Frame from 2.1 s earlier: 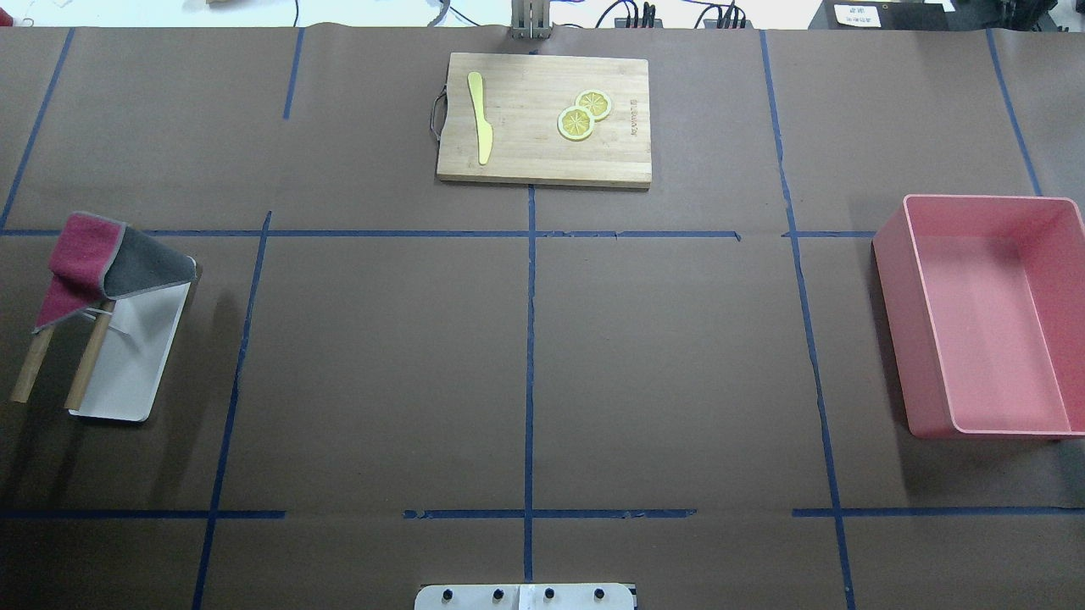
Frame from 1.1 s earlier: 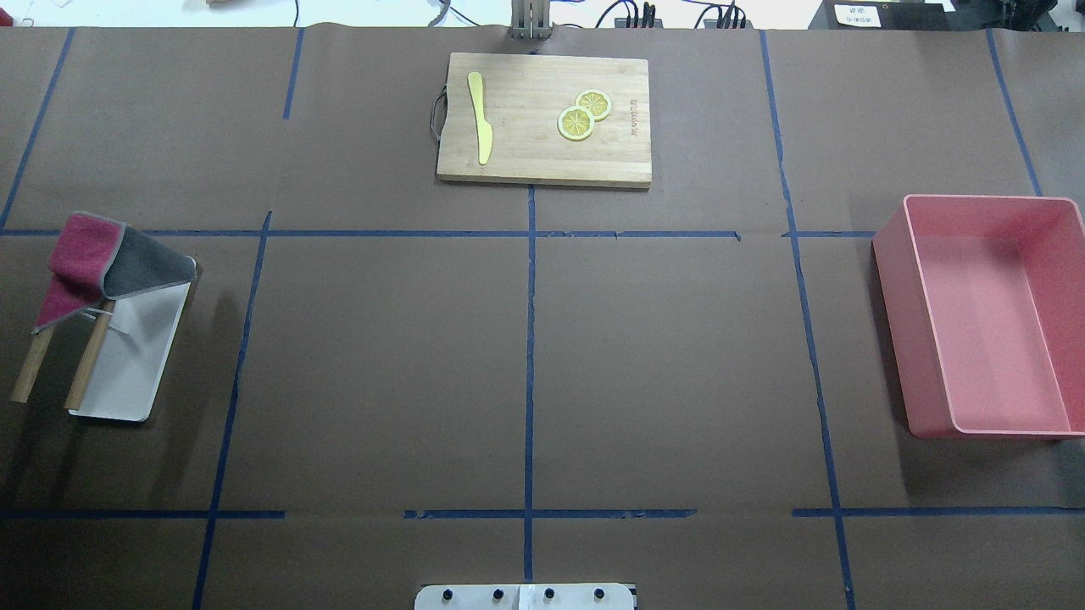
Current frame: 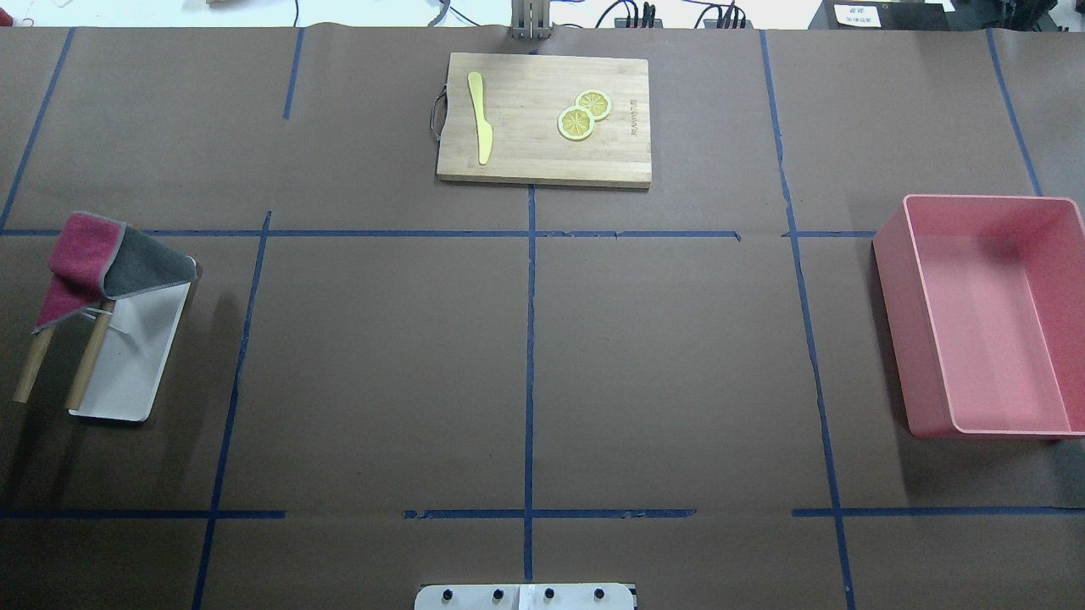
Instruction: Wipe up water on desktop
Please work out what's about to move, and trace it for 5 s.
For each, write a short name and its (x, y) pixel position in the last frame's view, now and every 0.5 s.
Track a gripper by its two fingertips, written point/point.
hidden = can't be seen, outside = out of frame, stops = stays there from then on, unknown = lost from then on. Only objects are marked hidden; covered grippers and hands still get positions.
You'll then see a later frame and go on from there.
robot's left gripper: outside outside outside/(20, 235) (8, 257)/(56, 244) (28, 246)/(73, 234) (35, 247)/(74, 236) (45, 251)/(78, 242) (55, 255)/(78, 249) (57, 257)/(73, 253) stops

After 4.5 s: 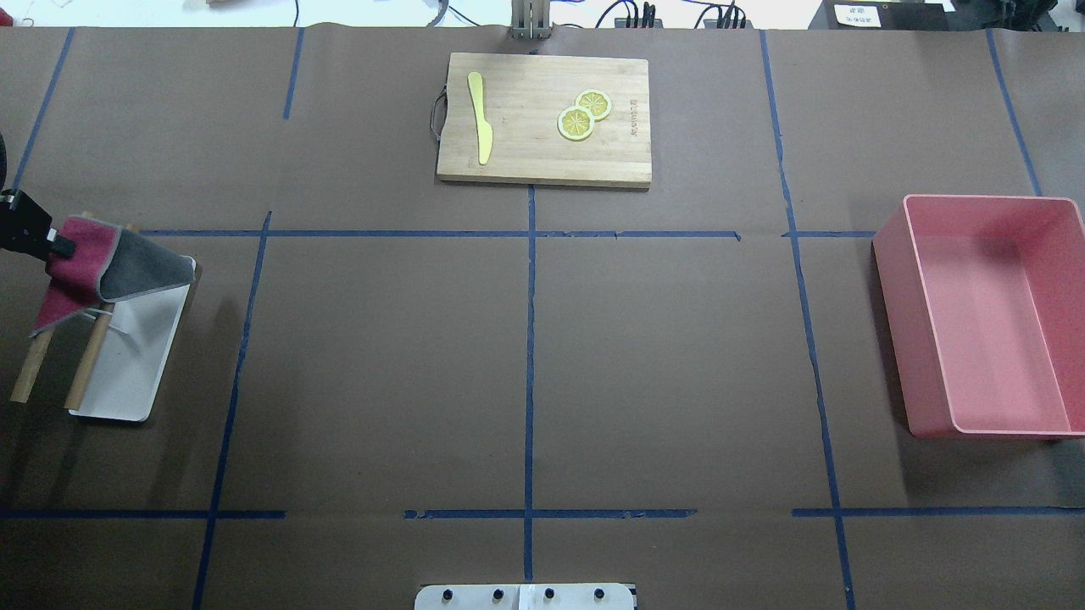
pink and grey cloth: (105, 269) (101, 270) (98, 271) (66, 246) (43, 207) (125, 163) (240, 157) (342, 180) (441, 207) (472, 220) (481, 245)
robot's left gripper: (55, 256)/(71, 251) (57, 254)/(69, 251) (55, 256)/(59, 254) (19, 229)/(20, 229) outside (73, 121)/(75, 119) (211, 130)/(213, 129) (318, 153)/(320, 151) (431, 175)/(433, 173) (459, 188)/(461, 186) (470, 213)/(471, 212)
robot's right gripper: outside outside outside outside outside outside (968, 167)/(1021, 139) (785, 167)/(841, 143) (577, 266)/(637, 236) (486, 333)/(551, 295) (484, 331)/(549, 291)

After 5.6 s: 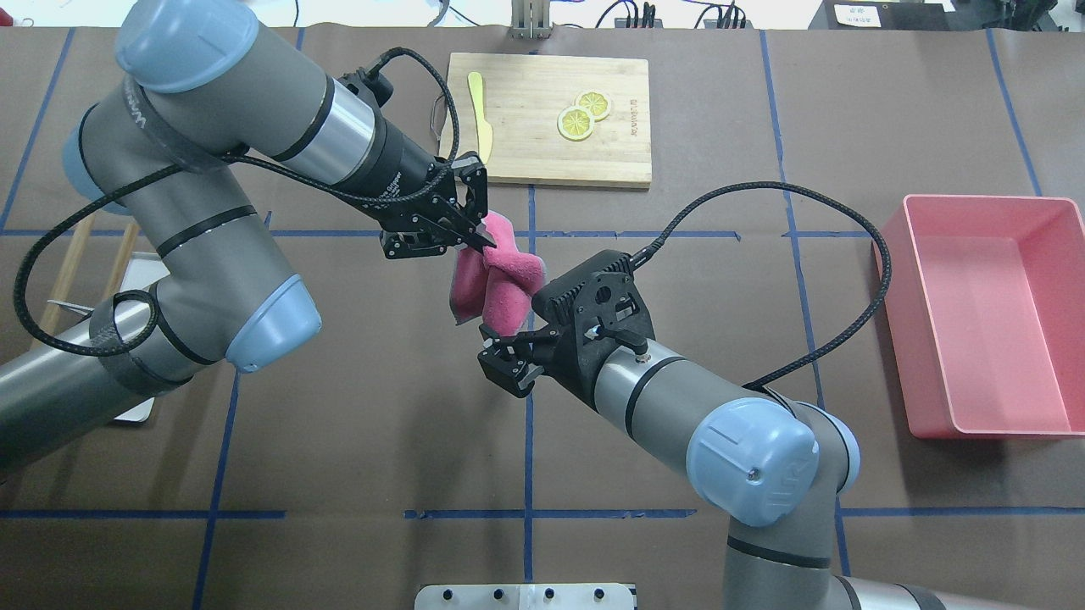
pink and grey cloth: (495, 276) (503, 287) (502, 288) (500, 286) (498, 285) (495, 283) (517, 285) (524, 284) (566, 287) (632, 296) (700, 301)
robot's left gripper: (486, 246)/(488, 245) (493, 262)/(495, 261) (492, 264)/(494, 262) (490, 261)/(492, 260) (489, 261)/(491, 259) (489, 261)/(491, 260) (471, 272)/(506, 244) (436, 255)/(498, 202) (329, 182)/(389, 126) (231, 113)/(286, 54) (136, 104)/(201, 70)
robot's right gripper: (486, 330)/(551, 289) (486, 329)/(549, 289) (488, 329)/(550, 291) (489, 326)/(546, 291) (496, 319)/(531, 297) (510, 308)/(512, 306) (508, 305)/(511, 303) (513, 302)/(516, 300) (557, 303)/(560, 301) (624, 311)/(627, 309) (709, 297)/(712, 296)

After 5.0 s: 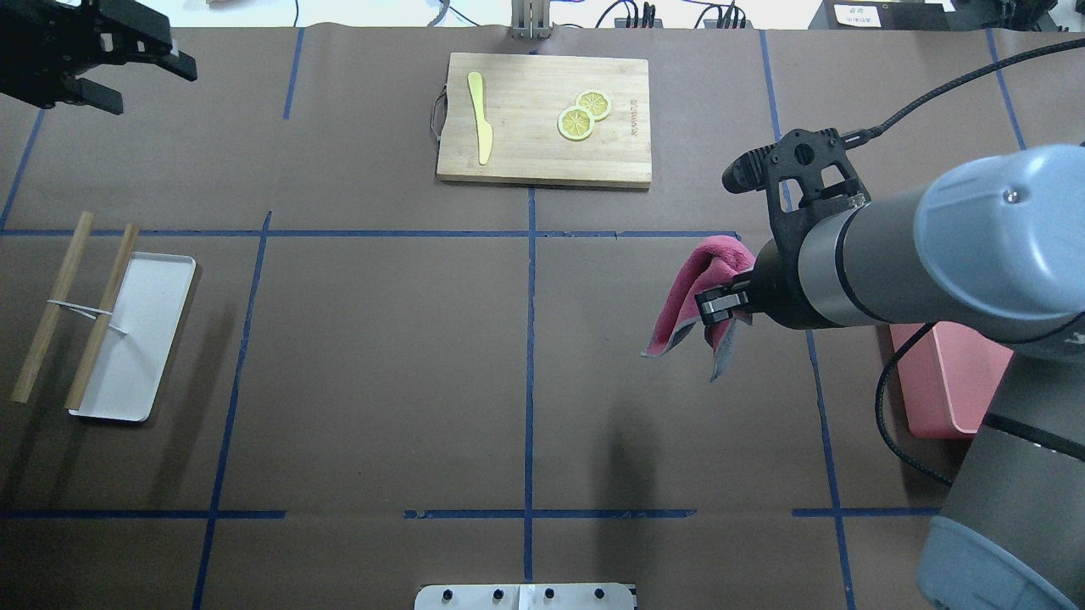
pink and grey cloth: (705, 302) (703, 332) (700, 363) (697, 394) (730, 353) (763, 312) (729, 337) (683, 375) (634, 426) (625, 439) (669, 381)
robot's left gripper: (126, 105)/(193, 74) (19, 152)/(104, 145) outside/(54, 179) stops
robot's right gripper: (714, 299)/(717, 298) (730, 361)/(733, 360) (712, 407)/(716, 406) (718, 380)/(721, 380) (761, 332)/(764, 332) (800, 294)/(802, 294) (764, 315)/(766, 316) (702, 362)/(704, 362) (652, 423)/(655, 423) (649, 431)/(652, 431) (689, 363)/(692, 364)

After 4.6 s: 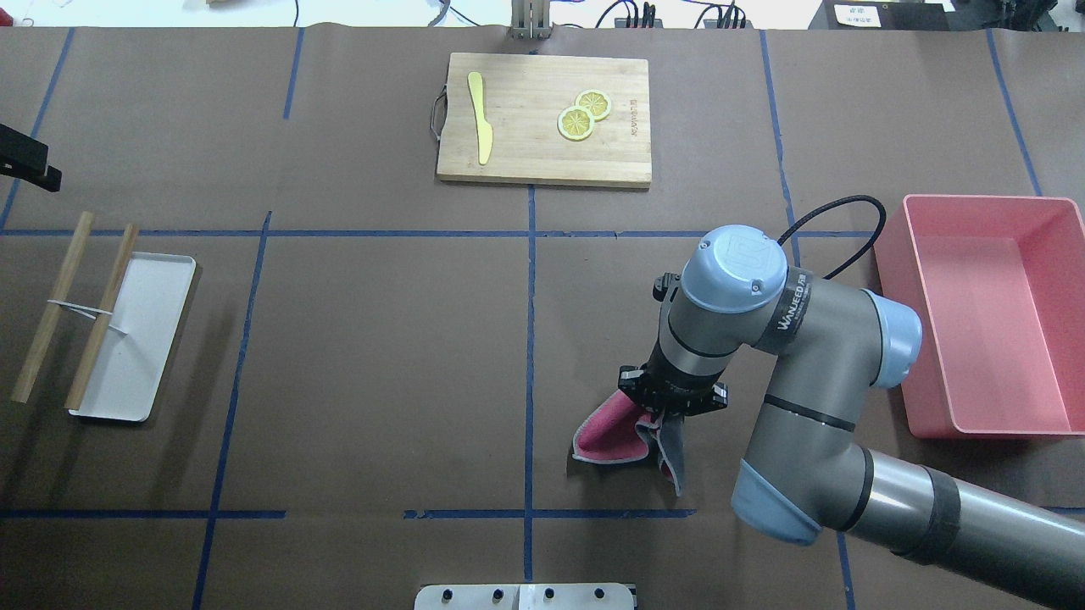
pink and grey cloth: (629, 435) (682, 364) (719, 308) (764, 275) (889, 239) (1009, 240) (1036, 280) (988, 322) stops
robot's left gripper: outside/(53, 182) outside/(55, 179) outside/(55, 178) outside/(52, 180) outside/(31, 190) outside outside outside outside outside outside
robot's right gripper: (656, 418)/(659, 418) (704, 345)/(706, 346) (751, 289)/(754, 290) (778, 262)/(781, 263) (917, 229)/(921, 229) outside outside outside outside outside outside

